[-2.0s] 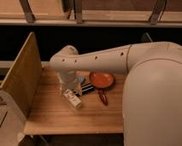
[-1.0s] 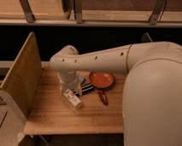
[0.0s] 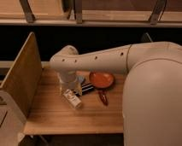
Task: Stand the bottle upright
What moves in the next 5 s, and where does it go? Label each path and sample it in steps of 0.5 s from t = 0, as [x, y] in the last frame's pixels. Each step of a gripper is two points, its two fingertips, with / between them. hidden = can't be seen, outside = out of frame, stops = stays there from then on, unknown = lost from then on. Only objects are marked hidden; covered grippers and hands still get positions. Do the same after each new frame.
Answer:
robot's right gripper: [63, 96]/[81, 94] [63, 94]/[80, 91] [64, 88]/[78, 81] [63, 87]/[76, 80] [57, 92]/[70, 84] [57, 92]/[69, 84] [57, 93]/[69, 84] [57, 93]/[69, 84] [55, 96]/[67, 87] [56, 99]/[68, 91] [57, 99]/[67, 91]

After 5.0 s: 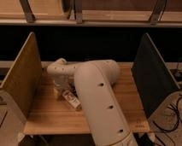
small white labelled bottle: [71, 99] [71, 99] [72, 98] [73, 95] [73, 96] [73, 96] [71, 95] [69, 93] [66, 90] [65, 90] [65, 90]
robot's right gripper: [57, 99]/[67, 91] [62, 95]/[65, 93] [65, 90]/[66, 89] [65, 85]/[66, 85] [64, 84]/[65, 83] [64, 84]/[65, 83] [62, 83]/[63, 83] [59, 81]/[60, 81] [55, 79]/[56, 78] [54, 77]/[55, 76] [54, 77]/[55, 76]

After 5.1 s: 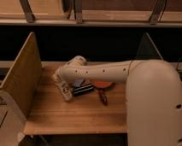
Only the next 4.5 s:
small white labelled bottle: [65, 90] [64, 89] [63, 89] [63, 88] [64, 86] [64, 86] [63, 86] [63, 87] [63, 88] [63, 89]
robot's right gripper: [54, 77]/[55, 76] [53, 76]/[54, 75] [51, 77]/[52, 76] [51, 76]/[52, 75] [52, 75]/[52, 75] [51, 76]/[52, 75] [51, 74]/[52, 73] [54, 78]/[55, 77] [50, 84]/[58, 75] [50, 87]/[61, 74]

